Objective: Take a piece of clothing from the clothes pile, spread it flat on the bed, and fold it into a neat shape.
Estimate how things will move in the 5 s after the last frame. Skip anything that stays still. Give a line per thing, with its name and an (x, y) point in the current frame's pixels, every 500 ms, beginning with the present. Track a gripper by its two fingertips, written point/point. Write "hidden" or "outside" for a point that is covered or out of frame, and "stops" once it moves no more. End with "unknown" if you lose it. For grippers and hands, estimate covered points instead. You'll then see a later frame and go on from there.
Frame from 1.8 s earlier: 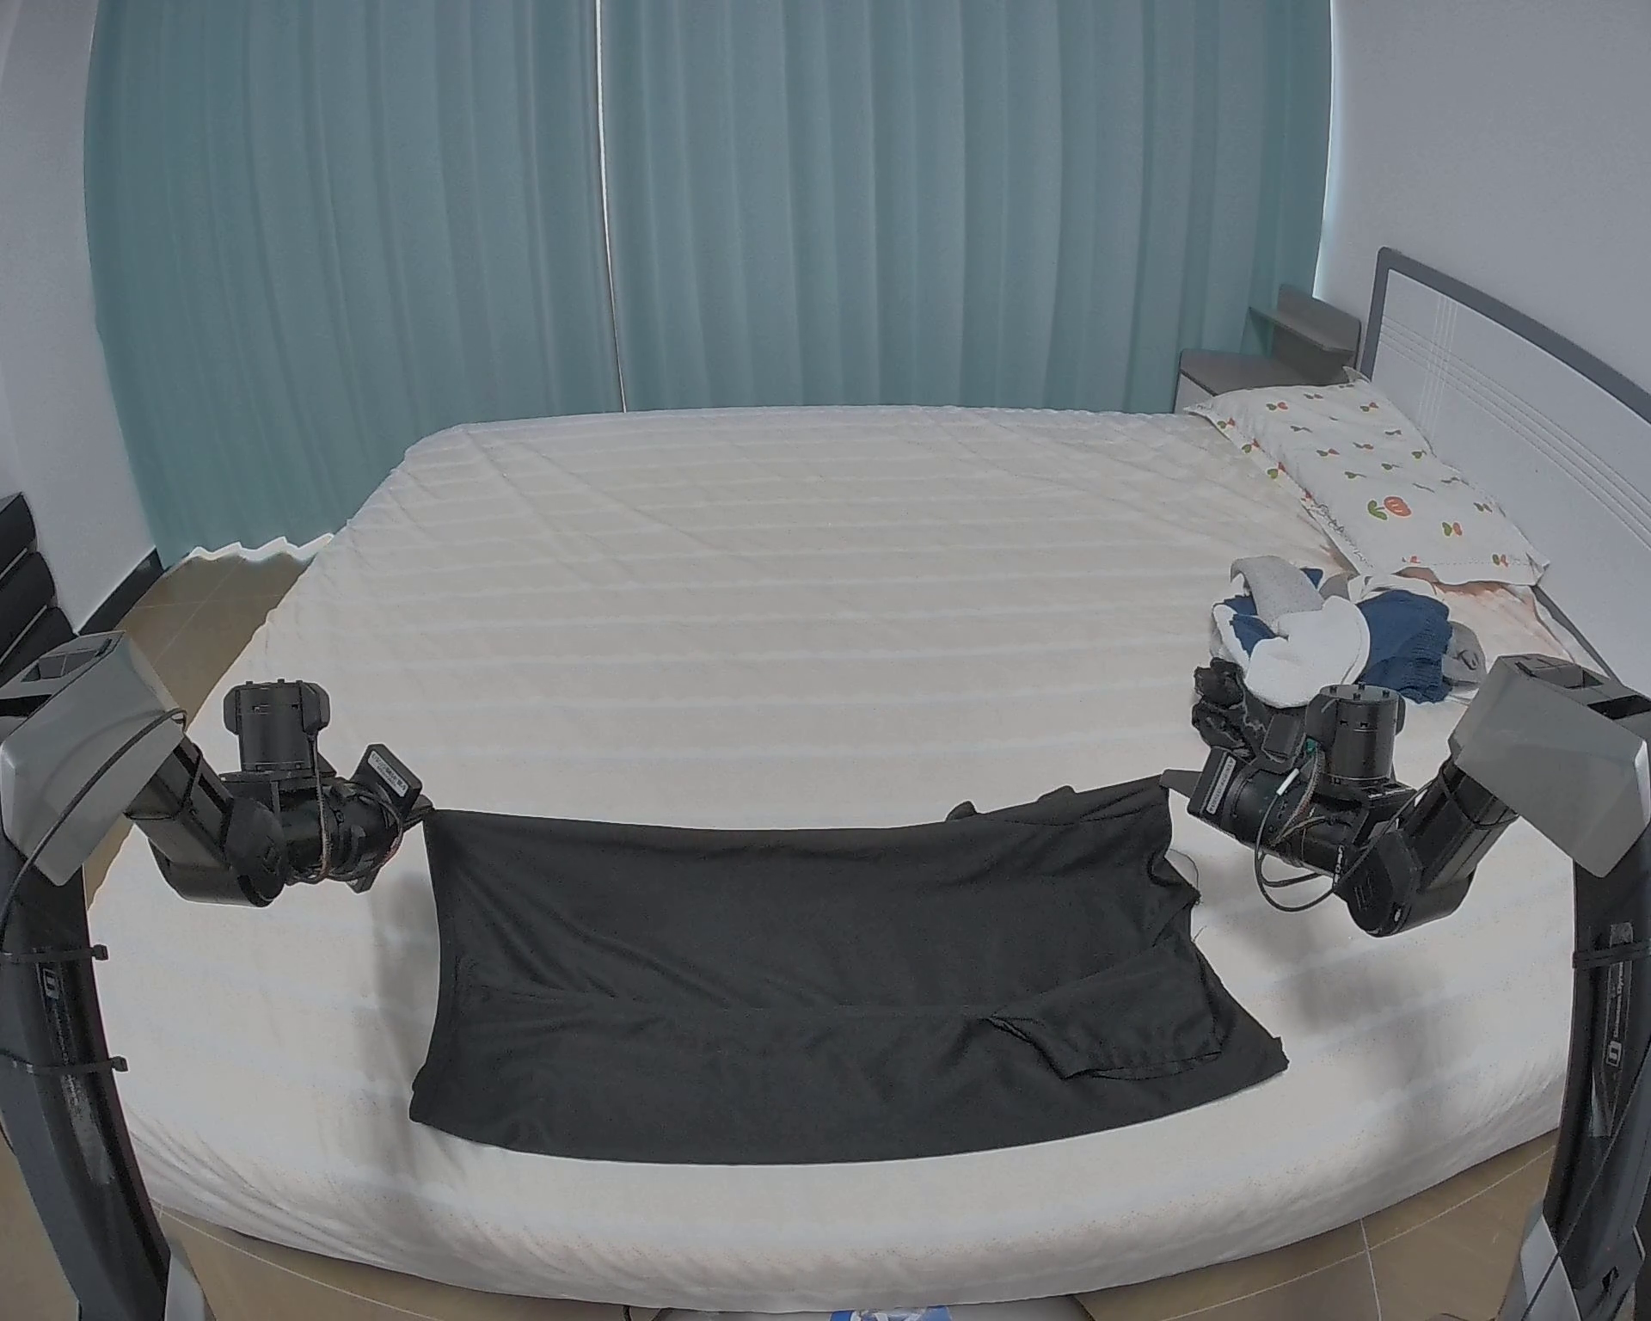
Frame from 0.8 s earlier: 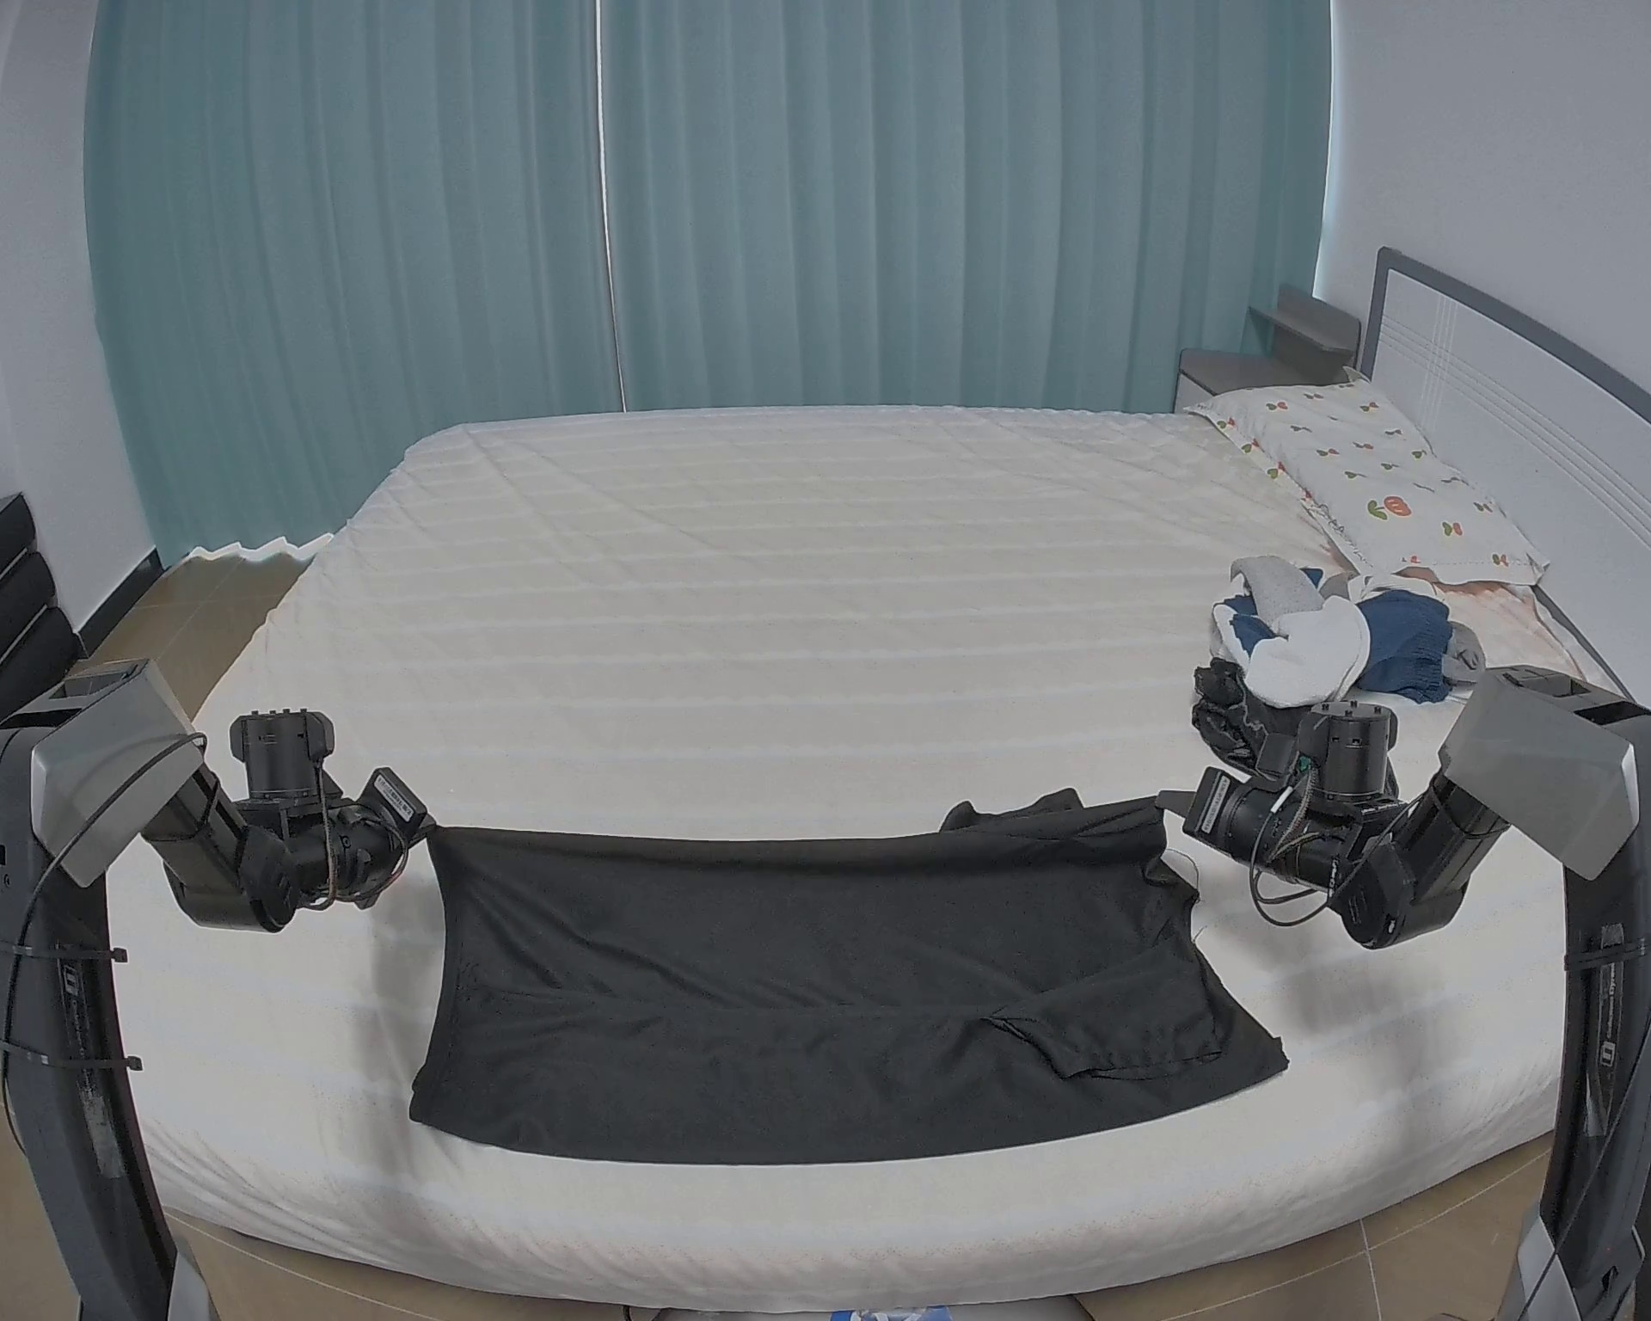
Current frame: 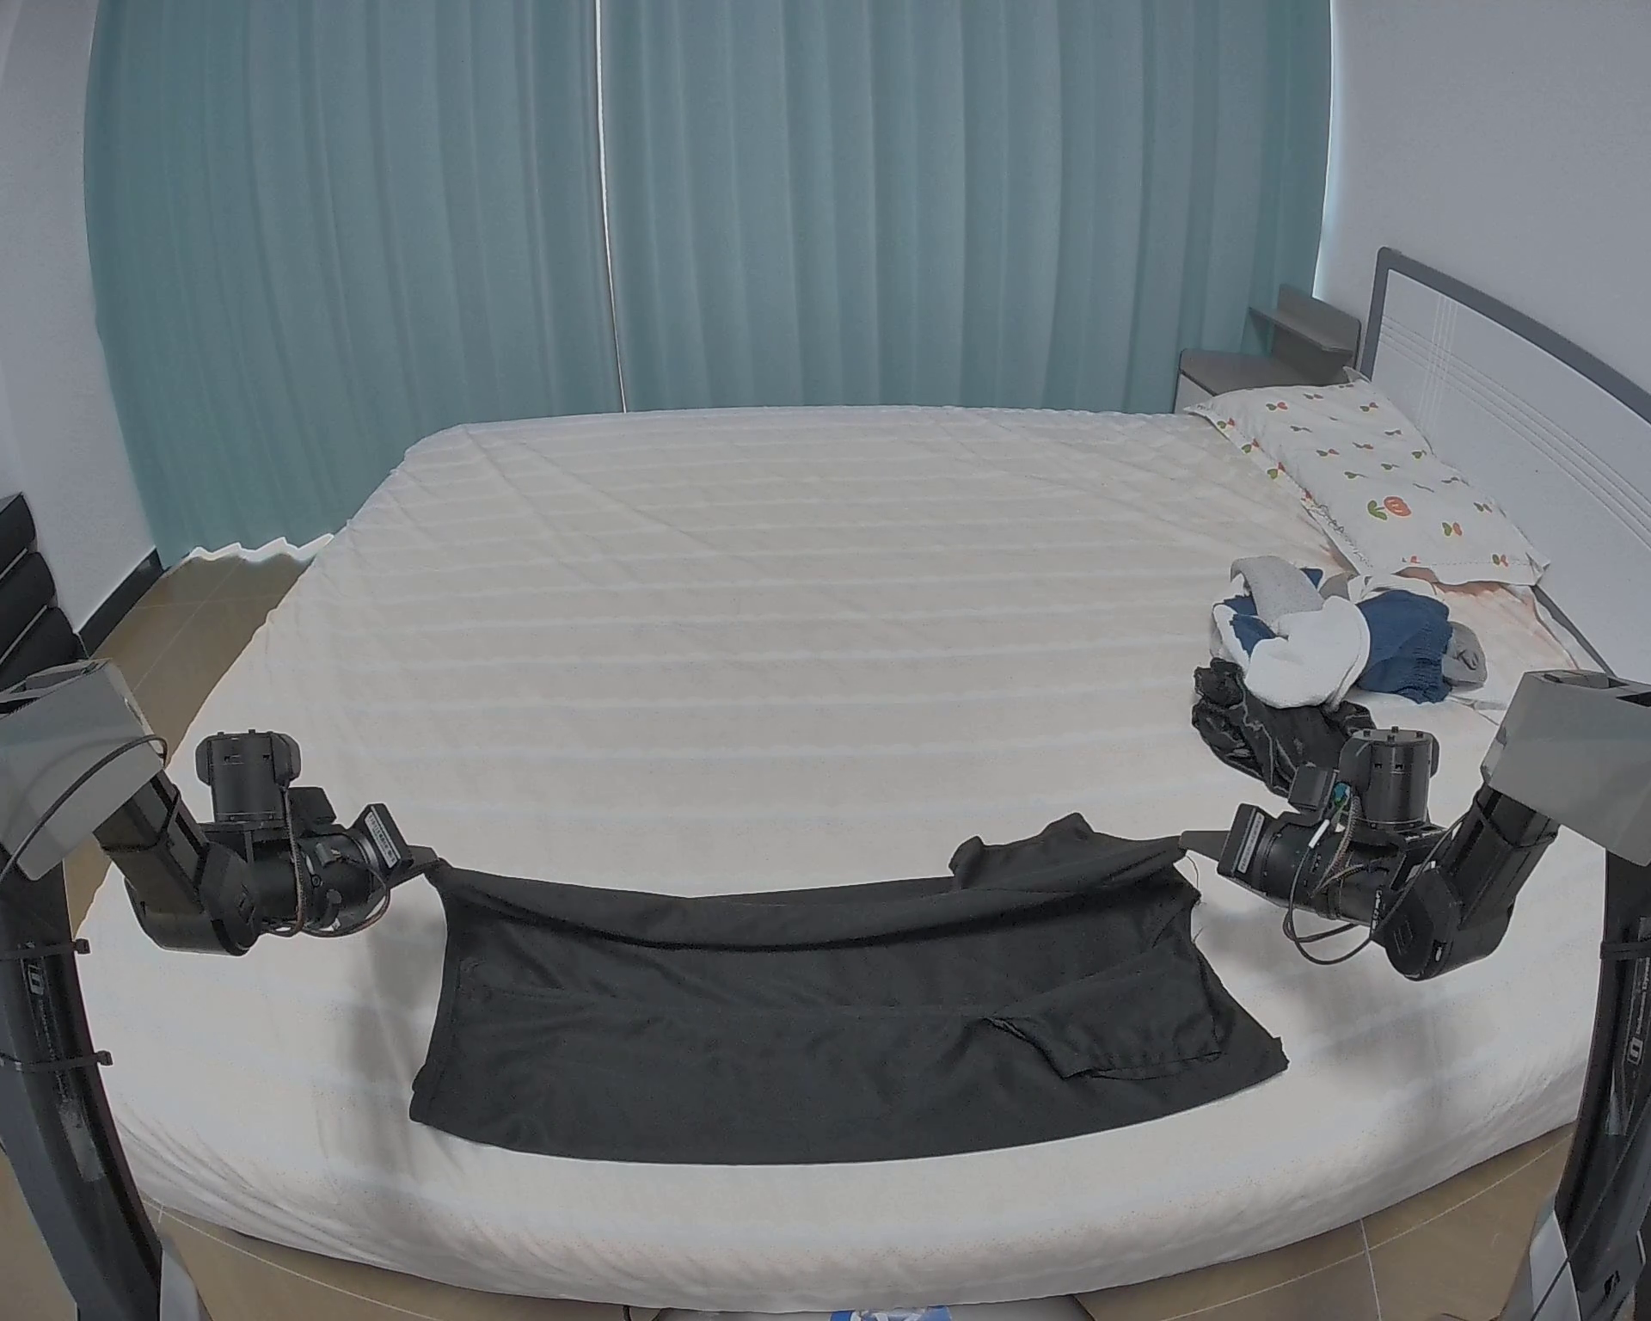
robot's left gripper: (432, 859)/(436, 856) (427, 898)/(430, 896) (426, 959)/(430, 958) (424, 987)/(430, 987) (381, 988)/(457, 980) (414, 930)/(480, 873) (433, 937)/(509, 895) (457, 929)/(461, 926) (447, 928)/(452, 925) stops
robot's right gripper: (1188, 829)/(1192, 831) (1203, 877)/(1205, 879) (1219, 933)/(1223, 934) (1214, 964)/(1218, 965) (1203, 923)/(1261, 946) (1202, 835)/(1245, 893) (1190, 836)/(1227, 897) (1173, 840)/(1213, 900) (1173, 868)/(1178, 874) (1196, 844)/(1198, 847) (1183, 834)/(1212, 870)

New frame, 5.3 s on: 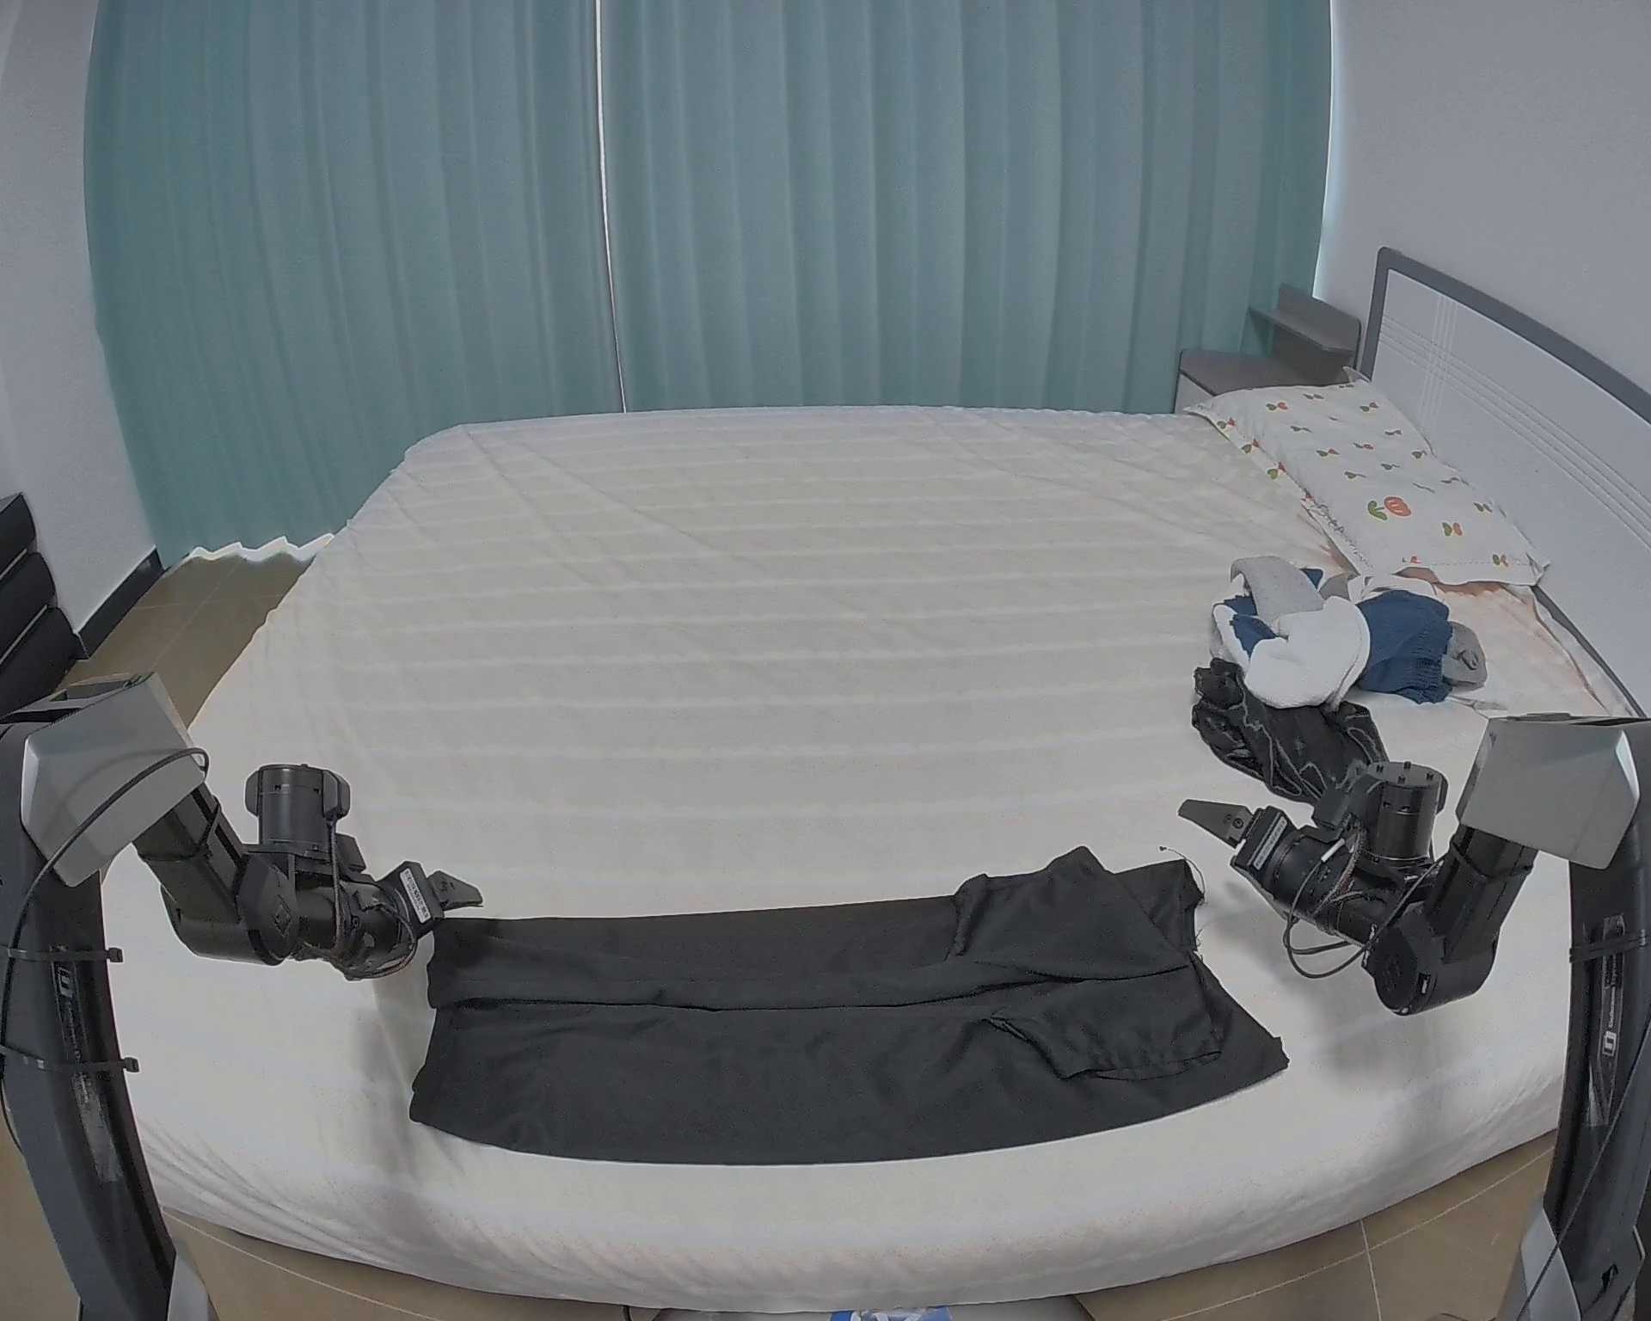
black shirt: (836, 1019) (836, 1019) (836, 1019) (836, 1019) (836, 1019) (836, 1015) (836, 1010) (836, 973) stops
robot's left gripper: (410, 945)/(478, 898) (408, 945)/(480, 892) (408, 946)/(480, 893) (408, 946)/(480, 893) (408, 946)/(480, 893) (404, 944)/(477, 889) (405, 952)/(480, 890) (418, 1021)/(493, 954) (426, 1055)/(511, 999) stops
robot's right gripper: (1187, 799)/(1235, 852) (1095, 818)/(1163, 854) (1077, 860)/(1147, 885) (1137, 891)/(1141, 892) (1163, 922)/(1167, 923) (1137, 895)/(1210, 921) (1126, 875)/(1192, 942) (1148, 904)/(1207, 979) (1164, 942)/(1215, 1024) (1170, 964)/(1220, 1043) (1168, 973)/(1218, 1052)

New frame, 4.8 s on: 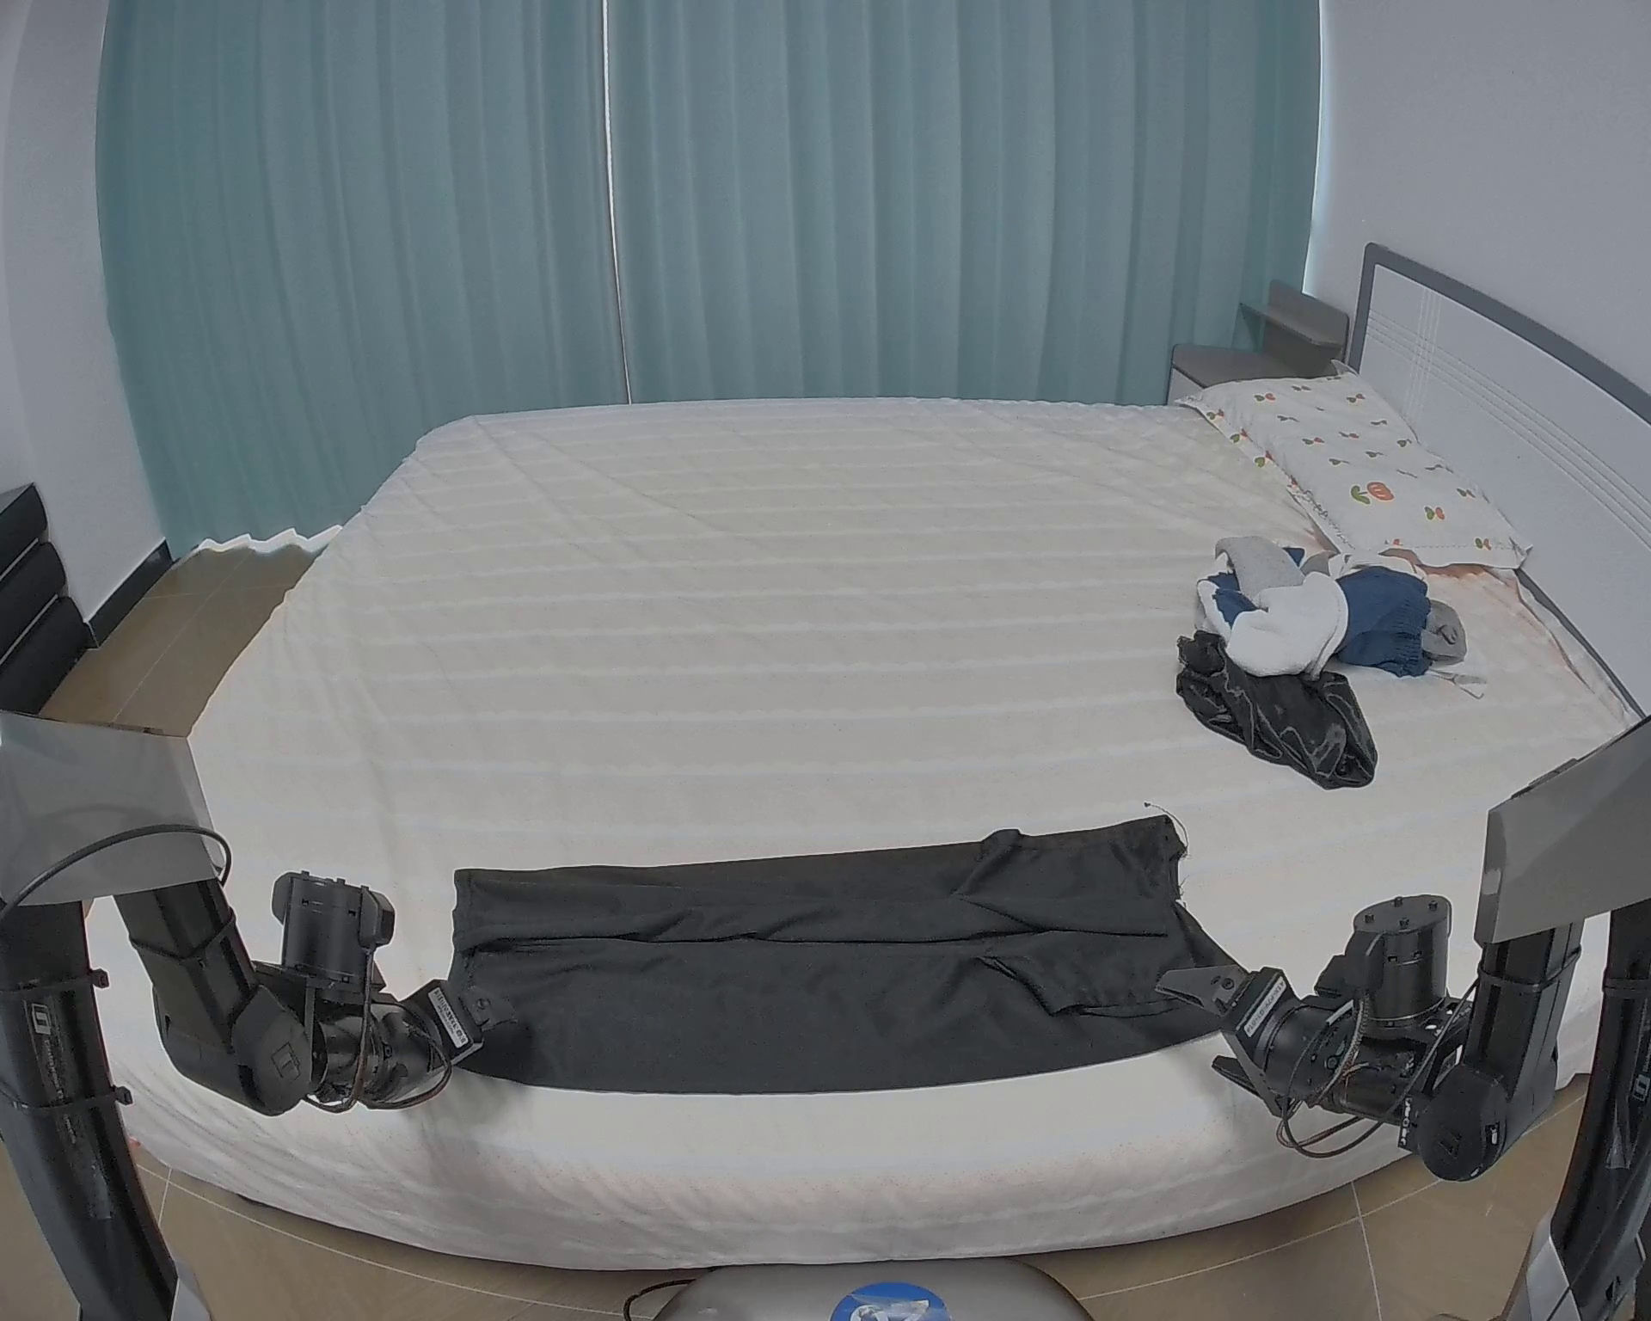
robot's left gripper: (426, 1068)/(513, 1013) (442, 1054)/(479, 1032) (442, 1055)/(447, 1052) (436, 1054)/(441, 1051) (412, 1065)/(418, 1063) (375, 1067)/(433, 1040) (328, 1032)/(416, 979) (380, 953)/(463, 889) (439, 957)/(506, 905) (464, 912)/(468, 908) (456, 889)/(460, 885)
robot's right gripper: (1168, 974)/(1219, 1052) (1173, 975)/(1225, 1052) (1183, 983)/(1242, 1055) (1208, 980)/(1223, 998) (1221, 1000)/(1225, 1004) (1189, 1009)/(1243, 1058) (1217, 992)/(1286, 1050) (1251, 954)/(1315, 1018) (1263, 898)/(1320, 967) (1146, 861)/(1213, 929) (1043, 853)/(1116, 927)

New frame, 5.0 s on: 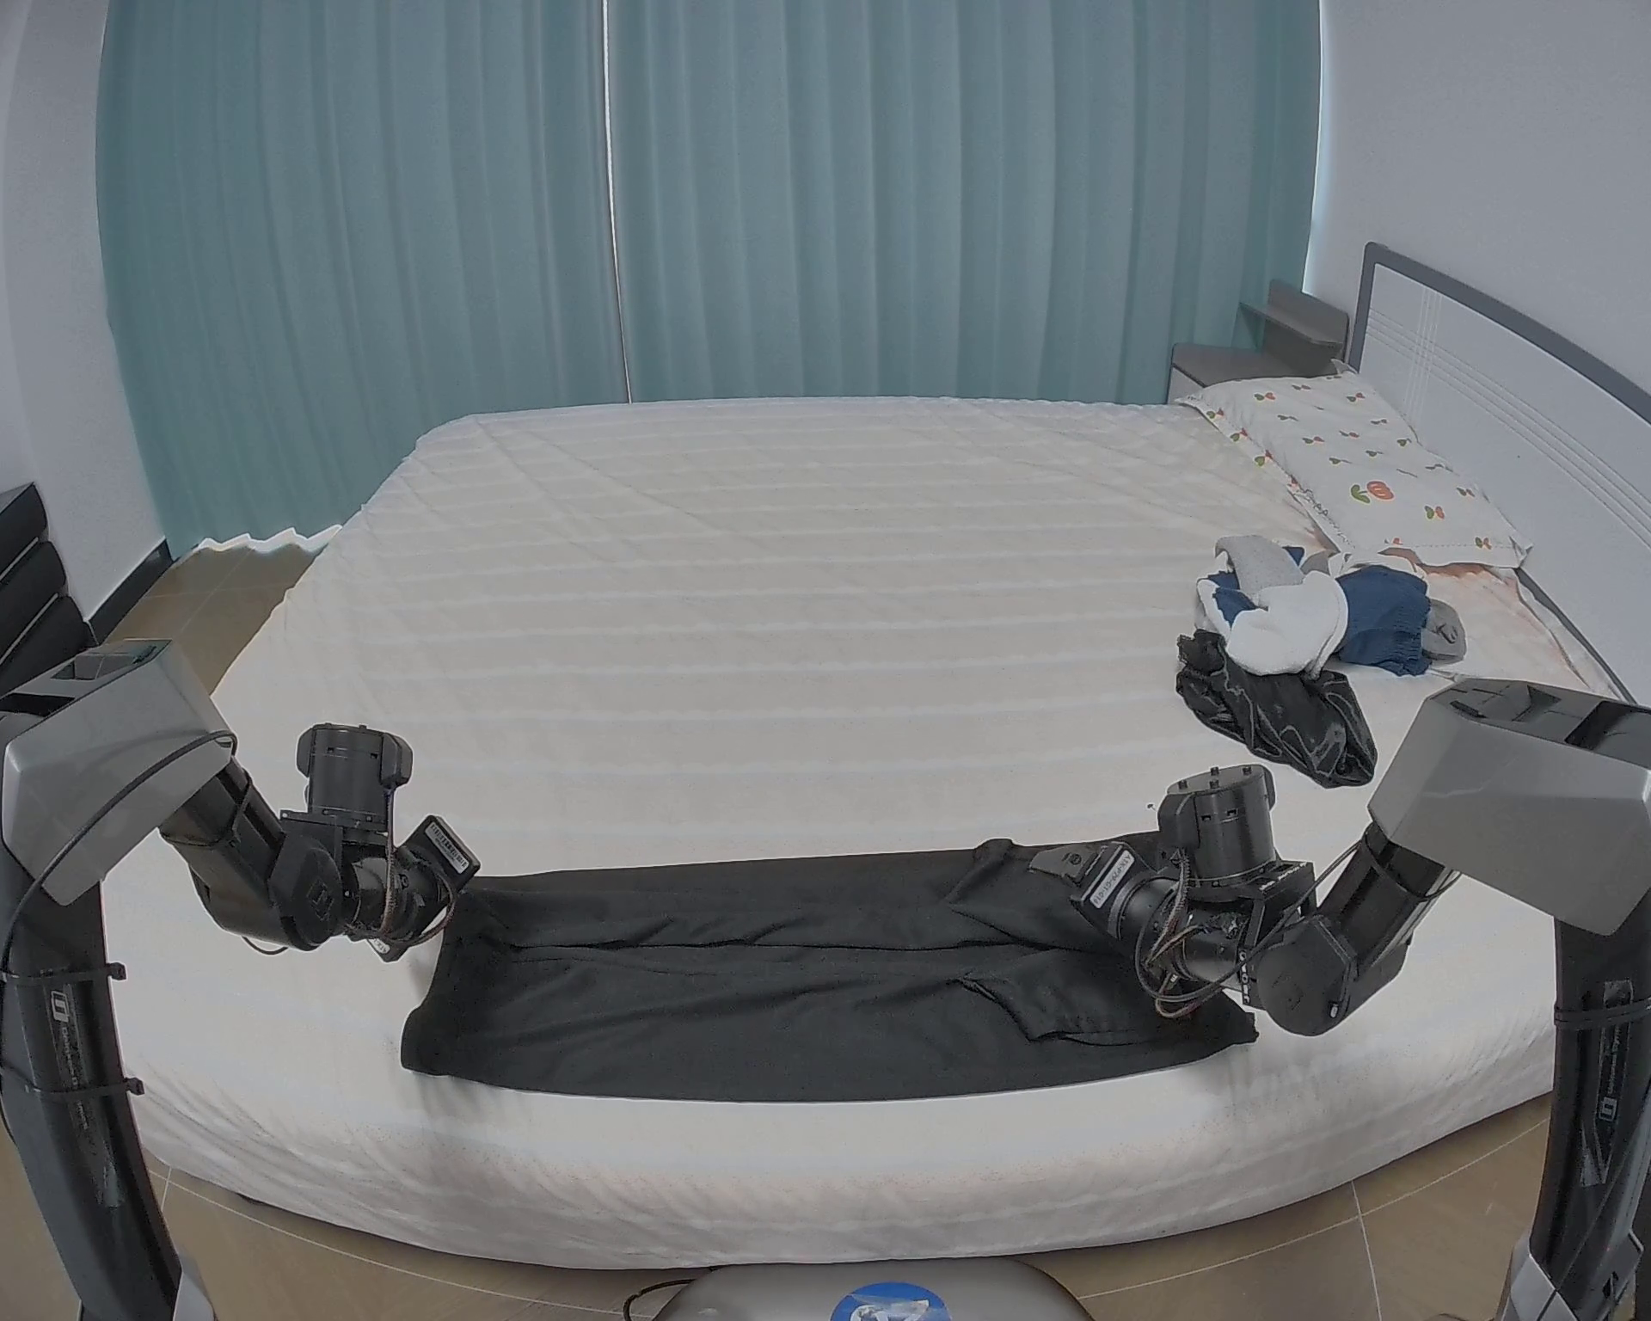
robot's left gripper: (456, 889)/(460, 885) (452, 895)/(456, 890) (416, 936)/(488, 860) (411, 936)/(482, 860) (420, 928)/(492, 855) (458, 895)/(465, 889) (447, 843)/(451, 839) (421, 800)/(424, 795) (423, 898)/(427, 895) (428, 937)/(433, 934) (382, 959)/(460, 903)
robot's right gripper: (1043, 853)/(1116, 927) (1052, 888)/(1129, 961) (1058, 891)/(1136, 963) (1087, 902)/(1110, 923) (1102, 900)/(1107, 904) (1104, 902)/(1108, 906) (1117, 832)/(1121, 836) (1126, 785)/(1130, 789) (1139, 872)/(1143, 875) (1139, 904)/(1143, 907) (1127, 869)/(1206, 925)

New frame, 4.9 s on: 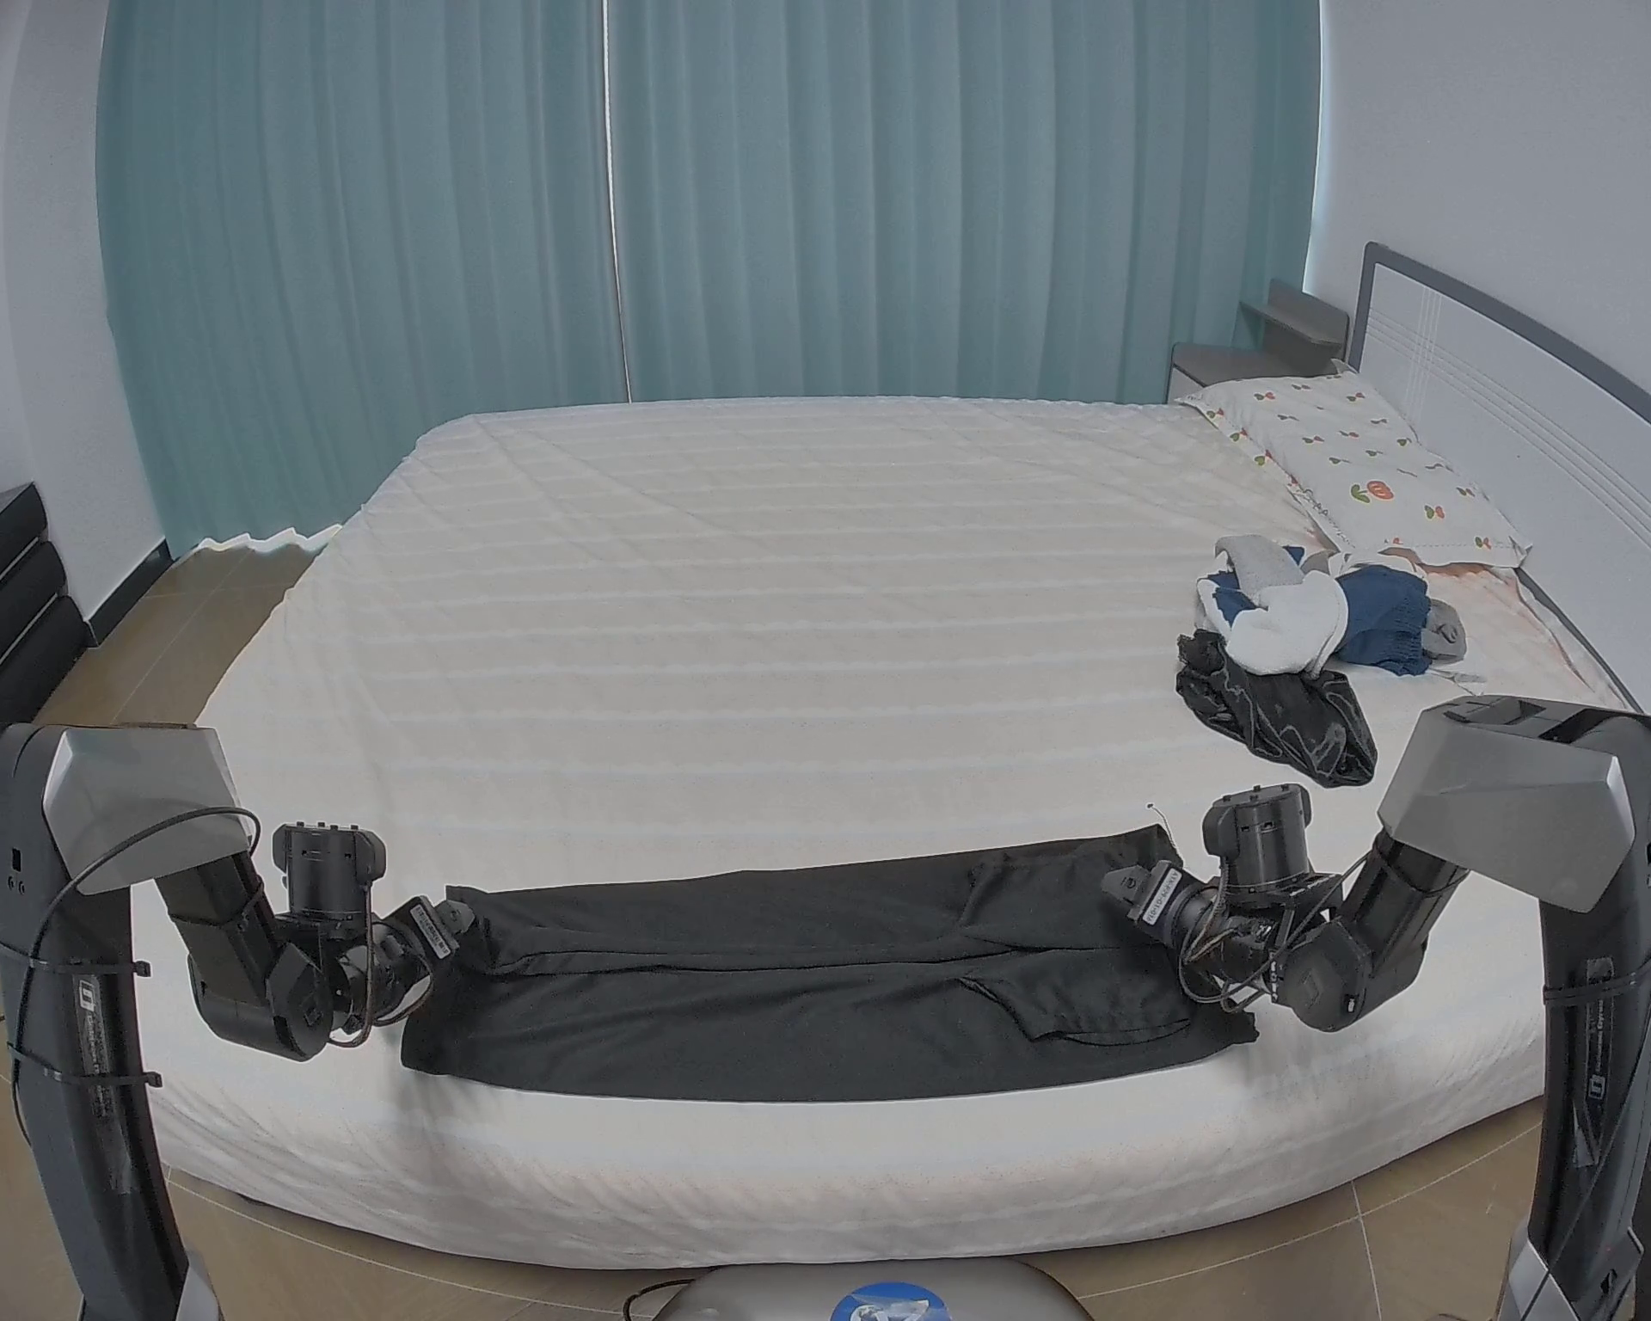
black shirt: (825, 975) (825, 975) (825, 975) (825, 975) (825, 975) (825, 970) (822, 946) (822, 932) (815, 933) stops
robot's left gripper: (392, 967)/(467, 915) (360, 933)/(435, 869) (432, 925)/(523, 903) (433, 948)/(527, 936) (474, 952)/(484, 951) (463, 936)/(471, 935) (460, 919)/(467, 917) (490, 880)/(497, 877) (482, 879)/(489, 876) (433, 904)/(498, 880) (416, 902)/(509, 873)
robot's right gripper: (1115, 873)/(1192, 923) (1186, 893)/(1248, 968) (1211, 911)/(1256, 988) (1194, 950)/(1242, 1023) stops

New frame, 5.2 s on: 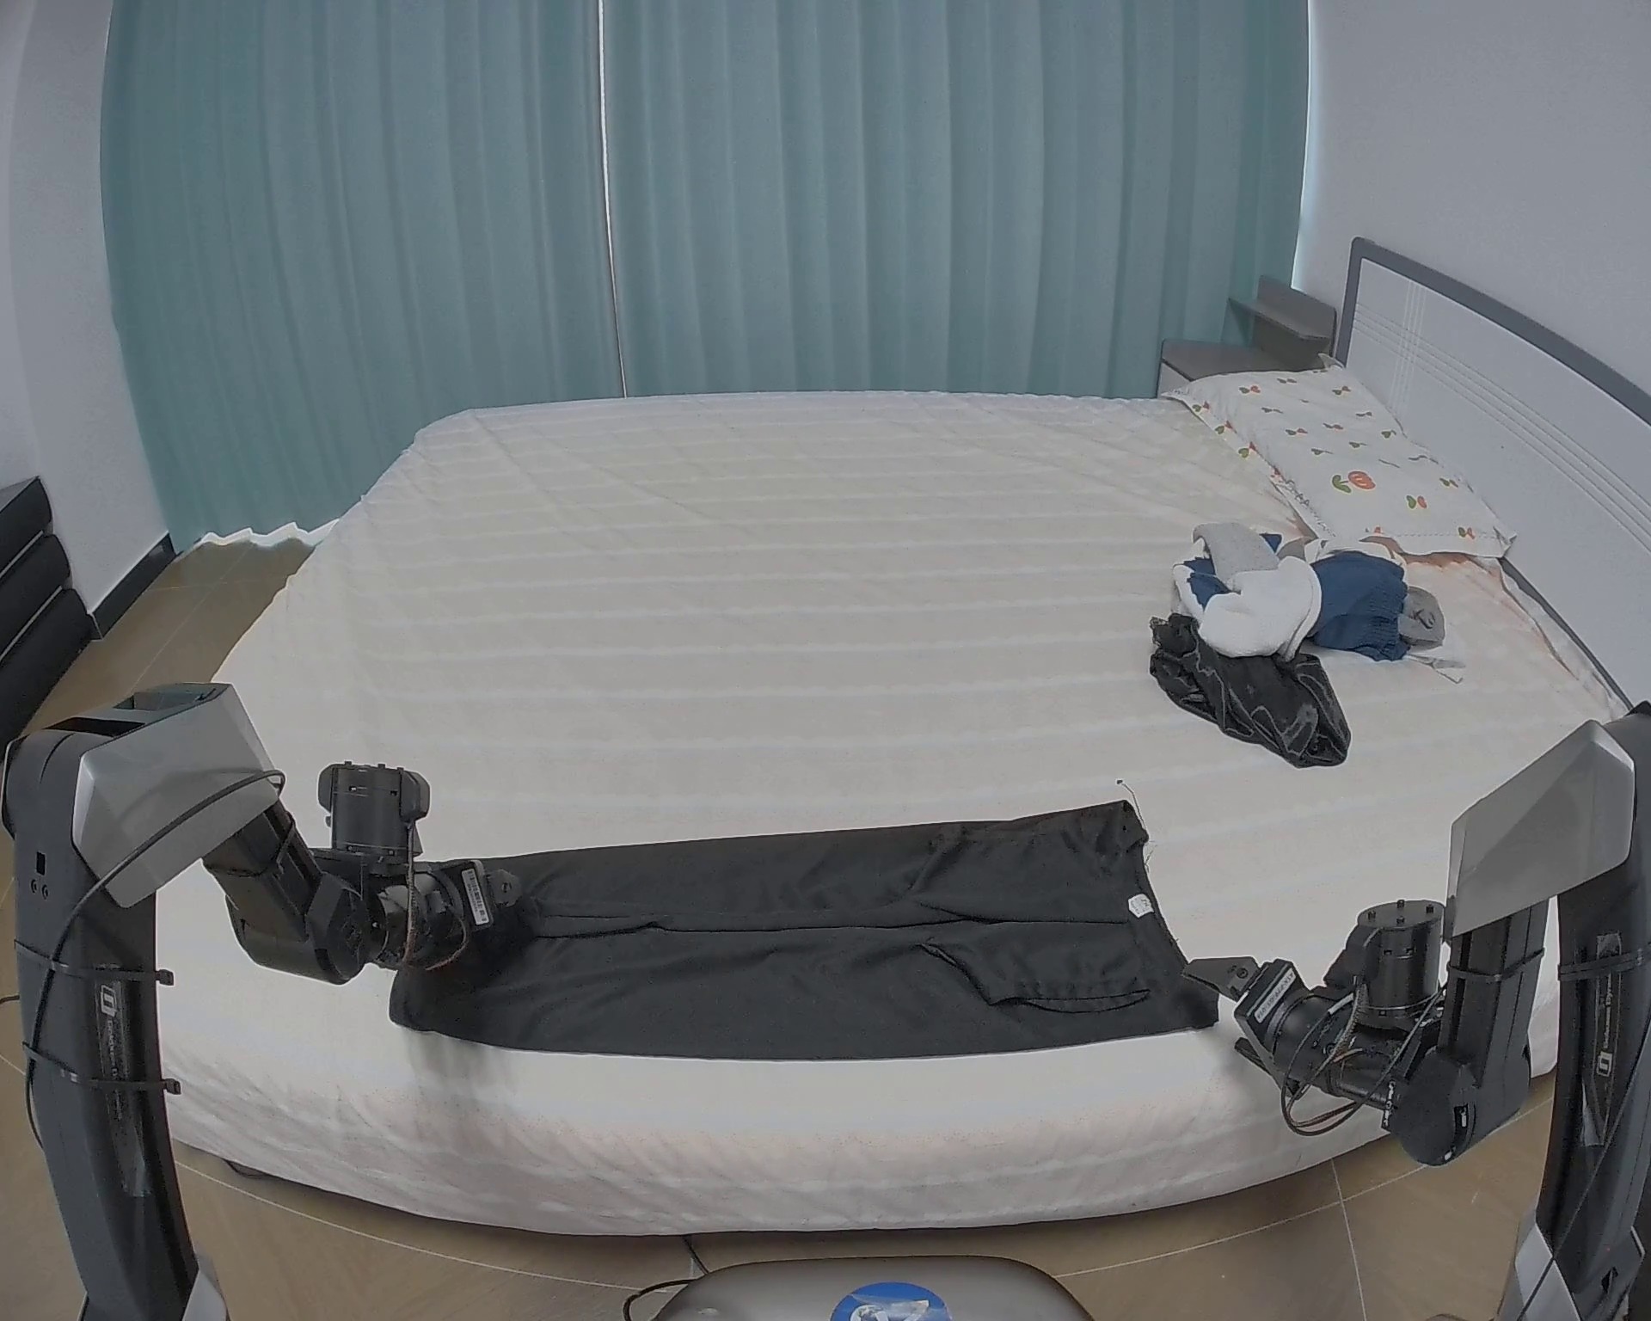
black shirt: (808, 939) (808, 939) (808, 939) (802, 939) (748, 937) (678, 937) (616, 937) (572, 940) (571, 941) (577, 926) (594, 916)
robot's left gripper: (422, 911)/(515, 886) (464, 909)/(474, 907) (469, 893)/(477, 891) (499, 885)/(507, 883) (530, 874)/(539, 872) (596, 850)/(605, 847) (659, 838)/(668, 835) (671, 861)/(701, 846) (620, 905)/(717, 842) (508, 915)/(584, 832) (481, 900)/(540, 804)
robot's right gripper: (1194, 961)/(1242, 1034) (1193, 962)/(1242, 1034) (1194, 961)/(1241, 1034) (1206, 951)/(1249, 1029) (1211, 948)/(1253, 1027) (1210, 948)/(1252, 1027) (1208, 950)/(1251, 1028) (1206, 952)/(1250, 1029) (1206, 954)/(1249, 1031) (1200, 953)/(1247, 1026) (1138, 932)/(1204, 983)

